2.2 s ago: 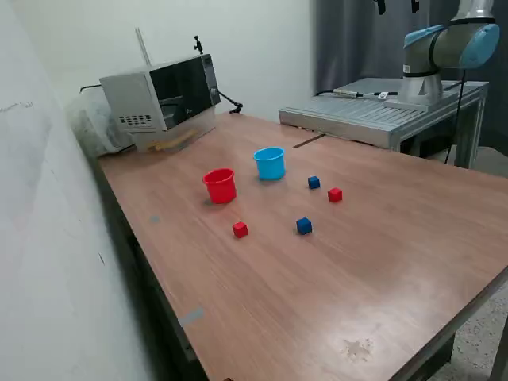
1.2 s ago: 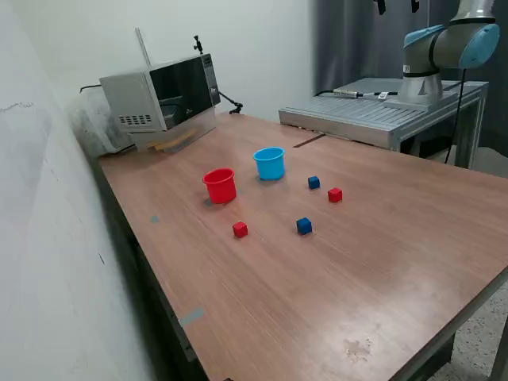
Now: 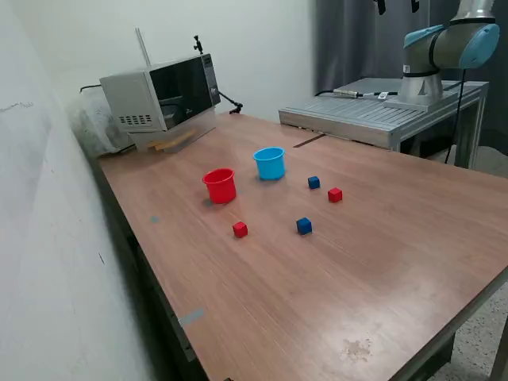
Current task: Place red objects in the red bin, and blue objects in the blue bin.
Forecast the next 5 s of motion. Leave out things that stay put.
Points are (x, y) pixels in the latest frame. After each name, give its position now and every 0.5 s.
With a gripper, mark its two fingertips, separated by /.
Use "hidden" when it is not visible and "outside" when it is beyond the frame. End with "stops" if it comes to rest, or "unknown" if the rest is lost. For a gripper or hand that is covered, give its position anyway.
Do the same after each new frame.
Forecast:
gripper: (383, 13)/(414, 10) (383, 13)/(414, 10) (377, 11)/(408, 8) (348, 8)/(379, 2) (311, 50)/(341, 48) (291, 123)/(321, 128) (276, 175)/(304, 186) (249, 188)/(274, 200) (237, 203)/(261, 216) (235, 217)/(259, 230) (231, 218)/(254, 231)

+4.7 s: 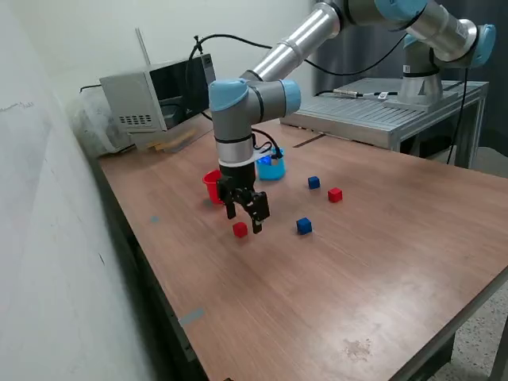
red cube: (240, 229) (240, 229) (240, 229) (241, 231) (239, 218) (229, 183) (219, 147) (227, 141) (227, 145) (223, 154) (217, 177)
gripper: (234, 218)/(258, 231) (230, 218)/(253, 231) (231, 219)/(254, 232) (246, 233)/(246, 233) (246, 233)/(246, 233) (223, 178)/(223, 178) (217, 143)/(217, 143) (229, 144)/(229, 144) (229, 147)/(229, 147) (225, 156)/(225, 156) (221, 157)/(221, 157)

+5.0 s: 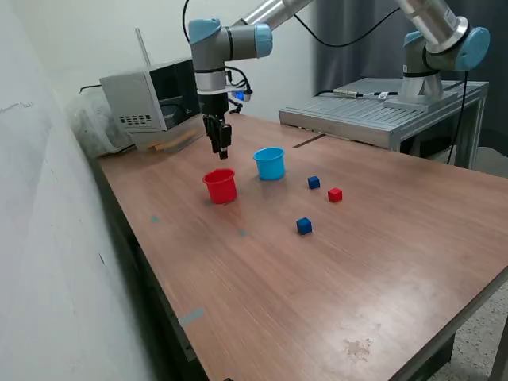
gripper: (221, 157)/(221, 157) (216, 148)/(227, 157) (252, 130)/(273, 138) (336, 123)/(374, 128) (367, 145)/(412, 150) (351, 175)/(390, 185) (314, 180)/(343, 193) (315, 185)/(339, 200) (316, 193)/(339, 210) (311, 205)/(333, 223) (298, 208)/(316, 226)

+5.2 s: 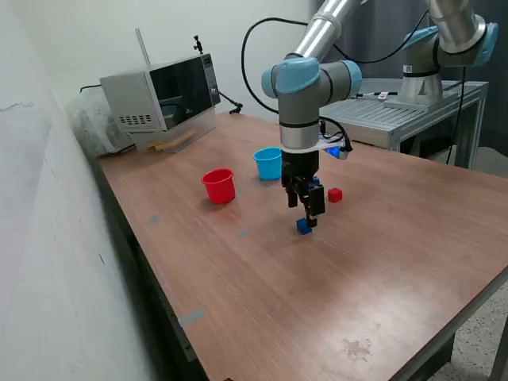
blue cube: (304, 225) (304, 225) (304, 225) (304, 225) (304, 225) (304, 225) (304, 225) (305, 224) (305, 223) (298, 193) (278, 156)
gripper: (294, 207)/(312, 226) (297, 209)/(315, 227) (300, 211)/(320, 230) (299, 212)/(320, 230) (299, 215)/(320, 233) (298, 216)/(319, 234) (294, 215)/(315, 233) (302, 228)/(302, 228) (302, 228)/(302, 228) (298, 195)/(298, 195) (274, 154)/(274, 154)

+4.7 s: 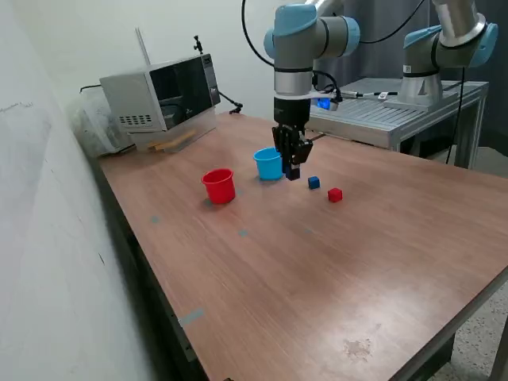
blue cube: (292, 173) (268, 145) (260, 140) (259, 140) (261, 140) hidden hidden hidden hidden hidden hidden
gripper: (290, 174)/(290, 174) (265, 147)/(265, 147) (256, 141)/(256, 141) (257, 142)/(257, 142) (260, 143)/(260, 143) (263, 144)/(263, 144) (262, 131)/(268, 142) (280, 114)/(292, 124) (308, 130)/(326, 140) (324, 158)/(346, 171) (335, 171)/(360, 184)

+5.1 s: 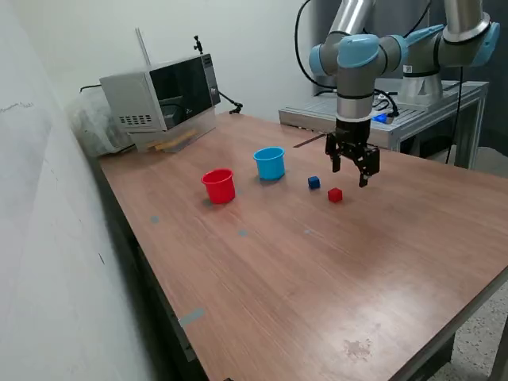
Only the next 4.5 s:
gripper: (338, 172)/(363, 186) (339, 173)/(365, 187) (332, 176)/(357, 190) (330, 181)/(354, 195) (326, 182)/(349, 196) (325, 183)/(348, 198) (328, 185)/(352, 199) (331, 186)/(355, 200) (330, 187)/(354, 200) (328, 188)/(351, 202)

